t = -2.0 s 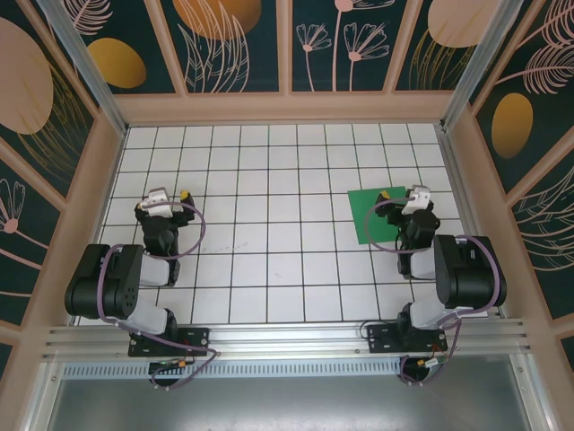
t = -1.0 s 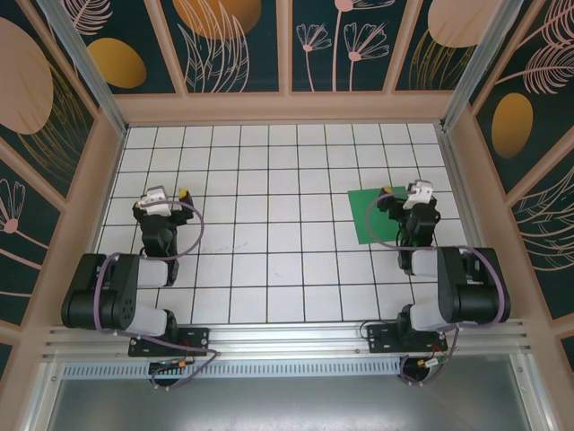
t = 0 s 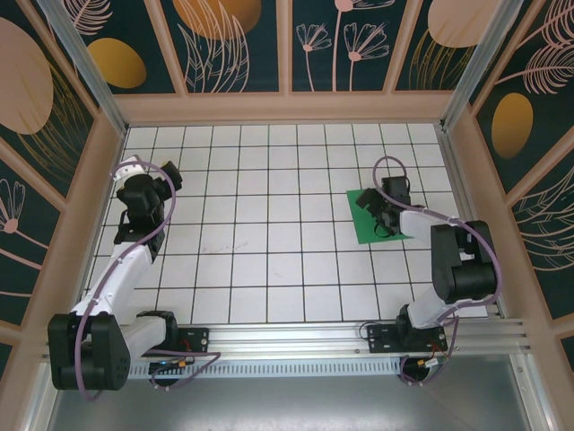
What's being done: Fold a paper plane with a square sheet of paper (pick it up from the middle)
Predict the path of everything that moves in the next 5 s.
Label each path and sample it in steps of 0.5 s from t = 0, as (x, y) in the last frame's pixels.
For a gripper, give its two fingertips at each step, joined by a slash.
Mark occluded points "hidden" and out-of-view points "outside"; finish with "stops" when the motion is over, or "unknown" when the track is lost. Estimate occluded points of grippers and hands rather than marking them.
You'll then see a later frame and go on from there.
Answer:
green paper sheet: (381, 215) (361, 204) (315, 206) (306, 207) (306, 206) (306, 205) (305, 204) (294, 205) (286, 207) (297, 208) (304, 208)
robot's left gripper: (134, 182)/(164, 166) (135, 183)/(164, 167) (148, 184)/(177, 169) (157, 183)/(185, 169) (160, 184)/(187, 171) (160, 185)/(187, 172) (161, 186)/(188, 173) (175, 188)/(198, 175) (217, 191)/(234, 180) (227, 196)/(244, 185) (246, 193)/(261, 184)
robot's right gripper: (364, 201)/(386, 220) (344, 191)/(365, 209) (286, 202)/(312, 208) (290, 208)/(314, 197) (297, 211)/(321, 198) (298, 212)/(321, 199) (300, 208)/(318, 199) (289, 211)/(297, 212) (287, 202)/(295, 206) (298, 204)/(316, 209) (308, 205)/(320, 208)

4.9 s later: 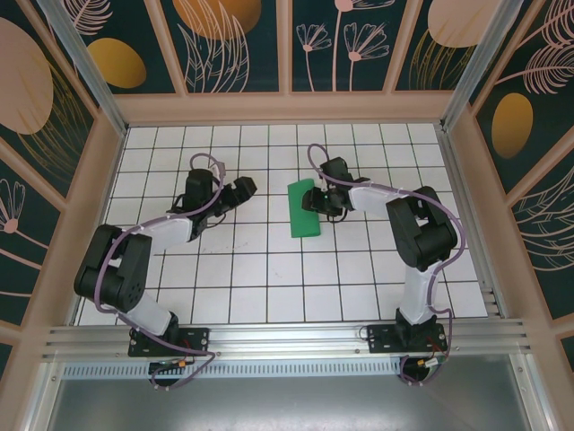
robot's left gripper: (240, 194)/(254, 185) (267, 196)/(280, 189) (265, 194)/(277, 188) (265, 195)/(276, 189) (271, 196)/(280, 191) (285, 195)/(290, 192) (292, 197)/(294, 196) (296, 201)/(296, 201) stops
robot's right gripper: (306, 205)/(319, 208) (308, 206)/(321, 209) (308, 207)/(321, 209) (308, 208)/(321, 210) (307, 209)/(321, 210) (307, 209)/(321, 211) (307, 209)/(321, 211) (307, 209)/(321, 211) (307, 209)/(321, 211) (310, 202)/(325, 206) (307, 197)/(308, 197)

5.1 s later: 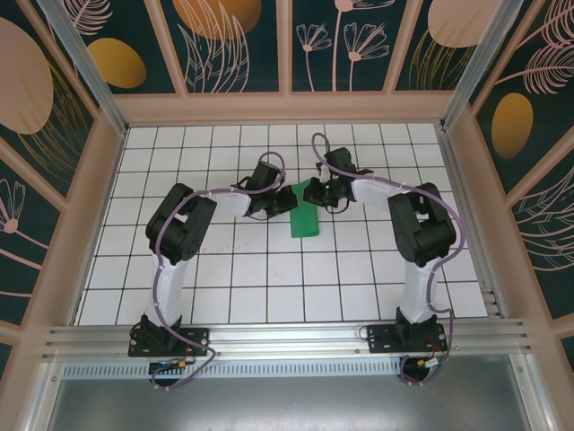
robot's right gripper: (305, 199)/(305, 199) (304, 207)/(305, 208) (308, 208)/(309, 209) (326, 205)/(327, 205) (308, 203)/(308, 204) (326, 196)/(326, 196) (307, 190)/(308, 190) (314, 190)/(314, 190) (312, 179)/(313, 179) (312, 182)/(313, 182) (318, 179)/(318, 179)

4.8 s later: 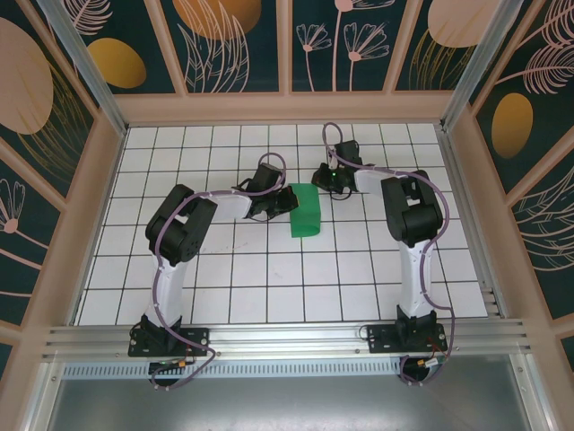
green paper sheet: (305, 209) (305, 209) (304, 209) (304, 209) (304, 209) (303, 210) (301, 210) (291, 212) (283, 215) (283, 214) (288, 223)
robot's left gripper: (293, 205)/(294, 205) (293, 205)/(294, 205) (293, 205)/(294, 205) (293, 206)/(294, 206) (293, 205)/(294, 205) (293, 205)/(294, 205) (293, 205)/(293, 205) (280, 206)/(280, 206) (269, 202)/(270, 202) (261, 213)/(262, 212) (278, 222)/(278, 221)
robot's right gripper: (315, 181)/(315, 181) (316, 183)/(316, 184) (313, 212)/(313, 212) (314, 216)/(314, 216) (308, 217)/(308, 217) (314, 229)/(314, 229) (318, 223)/(318, 223) (321, 205)/(321, 205) (301, 205)/(302, 205) (288, 194)/(288, 194) (309, 212)/(309, 212)

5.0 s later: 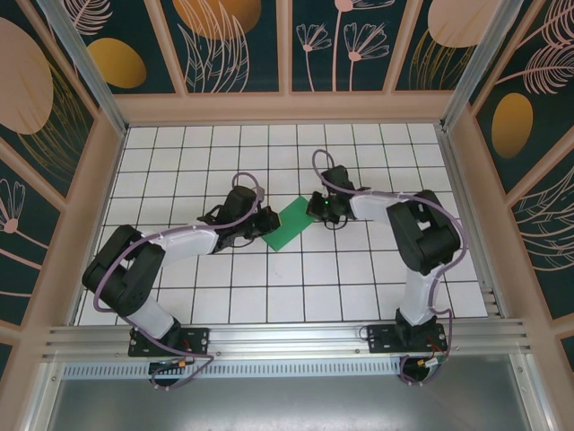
robot's left gripper: (278, 222)/(279, 221) (294, 233)/(294, 232) (296, 232)/(297, 231) (293, 235)/(293, 235) (293, 235)/(293, 235) (293, 235)/(293, 235) (293, 235)/(293, 235) (295, 231)/(296, 231) (303, 220)/(303, 220) (301, 227)/(301, 227) (294, 241)/(295, 241)
robot's right gripper: (309, 212)/(309, 212) (306, 219)/(306, 219) (301, 227)/(301, 227) (300, 228)/(300, 228) (306, 216)/(306, 216) (323, 196)/(324, 196) (315, 199)/(315, 199) (310, 206)/(310, 206) stops

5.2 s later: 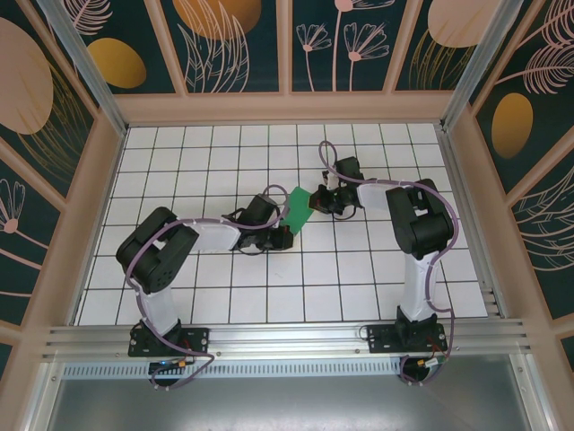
robot's left gripper: (292, 243)/(292, 243) (289, 233)/(290, 233) (289, 238)/(289, 238) (289, 240)/(289, 240) (288, 240)/(289, 240) (289, 241)/(289, 241) (288, 239)/(291, 239) (230, 217)/(244, 209) (213, 224)/(232, 211) (218, 222)/(240, 208) (233, 221)/(253, 208)
robot's right gripper: (310, 207)/(310, 207) (304, 208)/(304, 208) (299, 215)/(299, 215) (312, 202)/(313, 202) (298, 221)/(298, 221) (311, 207)/(311, 207) (318, 195)/(318, 195) (278, 222)/(280, 223) (264, 228)/(265, 228) (286, 218)/(295, 217) (293, 216)/(305, 220)

